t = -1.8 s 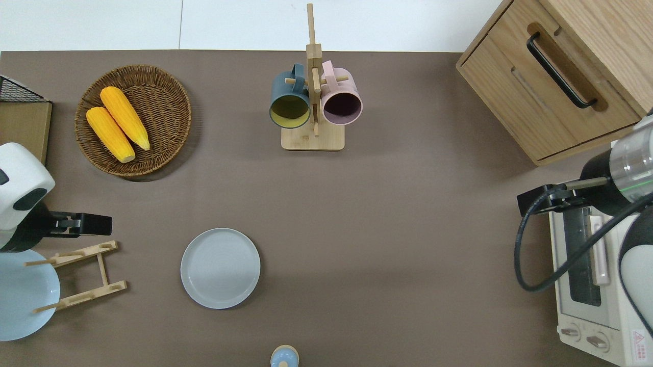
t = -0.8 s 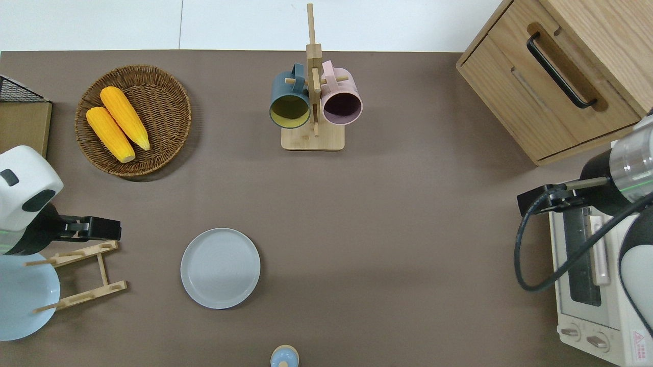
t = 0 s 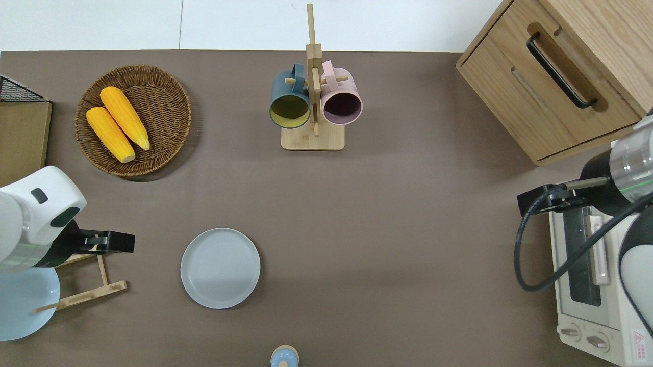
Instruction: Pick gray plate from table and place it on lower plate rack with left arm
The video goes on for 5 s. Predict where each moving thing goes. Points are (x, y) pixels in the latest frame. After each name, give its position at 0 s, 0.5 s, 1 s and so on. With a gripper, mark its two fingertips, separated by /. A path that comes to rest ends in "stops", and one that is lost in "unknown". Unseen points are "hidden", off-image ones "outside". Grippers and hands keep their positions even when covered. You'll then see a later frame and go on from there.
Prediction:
gray plate: (220, 268) (220, 268) (220, 268) (220, 268) (220, 268) (220, 268) (220, 268) (219, 267) (213, 251) (204, 244) (193, 242)
left gripper: (134, 243)/(134, 245) (156, 250)/(156, 252) (178, 258)/(179, 260) (196, 264)/(197, 266) (197, 265)/(198, 268) (197, 266)/(198, 269) (198, 267)/(199, 270) (197, 266)/(198, 268) (186, 252)/(187, 254) (172, 242)/(173, 244) (157, 236)/(158, 239)

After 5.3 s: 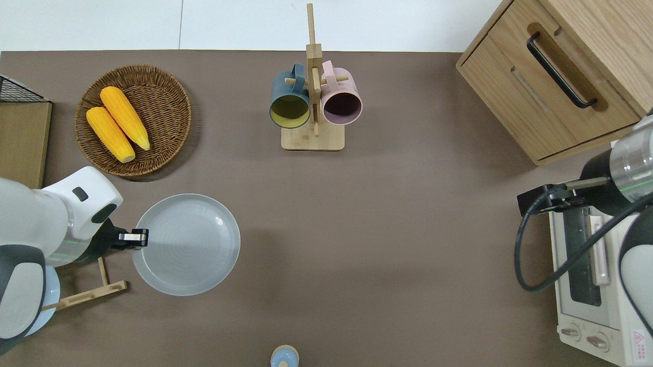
gray plate: (187, 245) (142, 257) (108, 264) (76, 271) (43, 277) (53, 282) (61, 281) (72, 274) stops
left gripper: (147, 236)/(148, 239) (113, 246)/(114, 248) (93, 246)/(94, 248) (74, 245)/(75, 248) (54, 245)/(55, 248) (70, 250)/(71, 253) (82, 251)/(83, 254) (92, 246)/(94, 249) (89, 245)/(97, 250) (88, 245)/(98, 249) (86, 249)/(100, 242)

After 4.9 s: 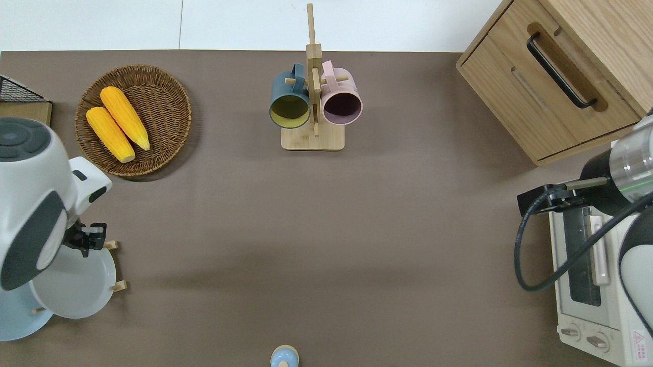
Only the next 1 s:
left gripper: (85, 252)/(100, 246) (97, 229)/(102, 223) (110, 219)/(113, 213)

